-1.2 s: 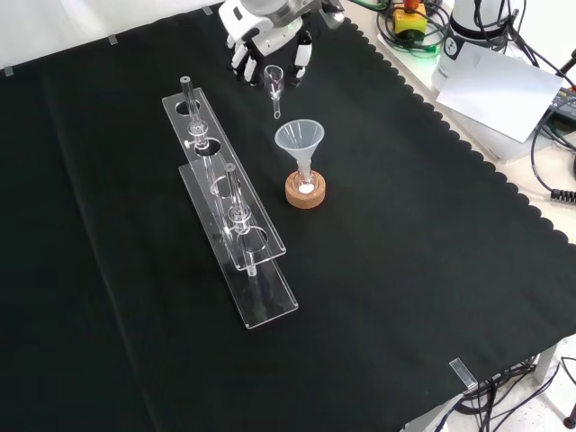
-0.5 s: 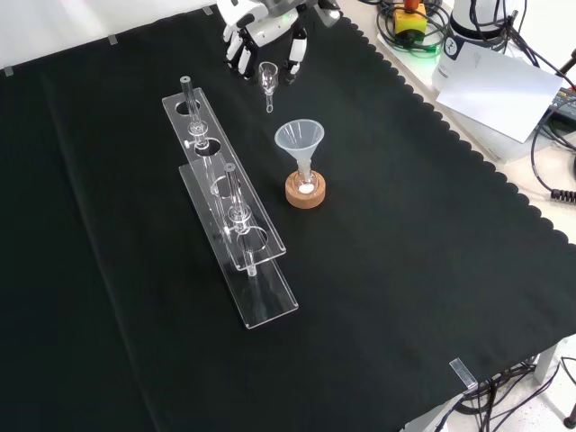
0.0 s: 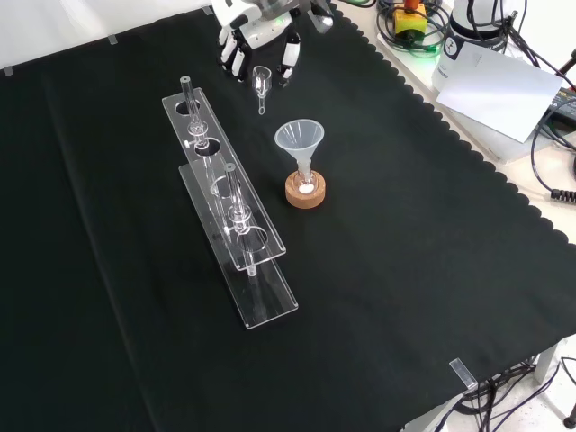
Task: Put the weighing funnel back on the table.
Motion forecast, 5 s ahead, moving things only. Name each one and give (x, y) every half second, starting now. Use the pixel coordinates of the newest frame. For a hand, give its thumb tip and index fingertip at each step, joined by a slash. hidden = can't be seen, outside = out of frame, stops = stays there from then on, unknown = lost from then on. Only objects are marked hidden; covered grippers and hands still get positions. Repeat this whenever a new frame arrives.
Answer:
glass weighing funnel: (262, 86) (259, 102) (255, 116) (251, 125) (249, 131) (249, 134) (251, 135) stops
white robot hand: (282, 85)/(242, 80) (277, 101)/(239, 98) (272, 114)/(235, 112) (269, 123)/(232, 122) (267, 129)/(230, 129) (267, 131)/(230, 132) (271, 131)/(233, 133) (275, 130)/(235, 134) (279, 128)/(232, 130) (284, 121)/(223, 117) (288, 116)/(222, 108)

